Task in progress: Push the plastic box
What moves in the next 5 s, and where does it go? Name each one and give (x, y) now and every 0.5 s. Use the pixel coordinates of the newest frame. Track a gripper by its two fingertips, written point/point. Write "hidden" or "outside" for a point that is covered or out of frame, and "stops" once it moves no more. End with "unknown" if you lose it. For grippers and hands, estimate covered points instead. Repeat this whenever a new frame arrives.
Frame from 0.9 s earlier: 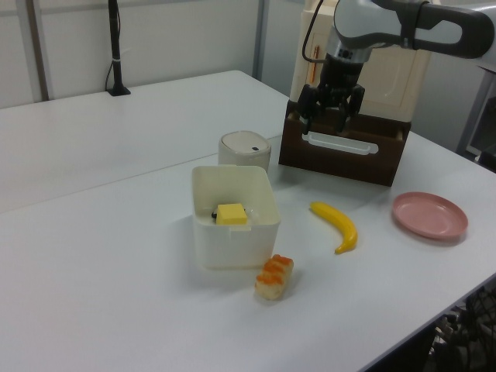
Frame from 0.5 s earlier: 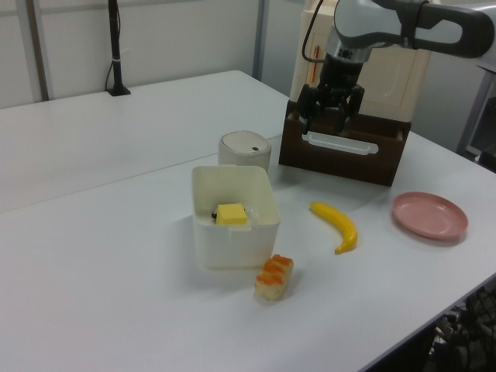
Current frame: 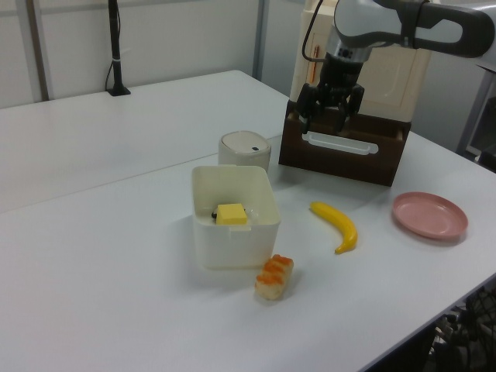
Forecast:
white plastic box: (235, 217) (235, 217) (235, 217) (235, 217) (235, 217) (235, 217) (235, 217) (235, 217) (228, 217) (208, 216) (190, 217)
gripper: (336, 130)/(304, 132) (332, 131)/(300, 134) (331, 131)/(300, 135) (326, 132)/(303, 141) (319, 136)/(313, 152) (300, 148)/(298, 166) (297, 171)/(303, 191) (290, 186)/(297, 205) (269, 191)/(276, 213) (253, 188)/(257, 212) (230, 185)/(232, 210)

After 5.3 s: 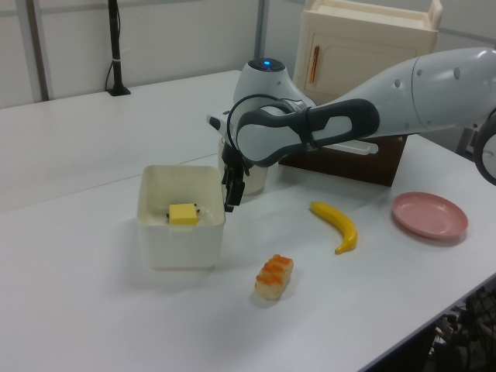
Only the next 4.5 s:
gripper: (226, 185)/(227, 210) (231, 168)/(232, 193) (286, 133)/(272, 152) (318, 137)/(289, 147) (335, 131)/(303, 136) stops

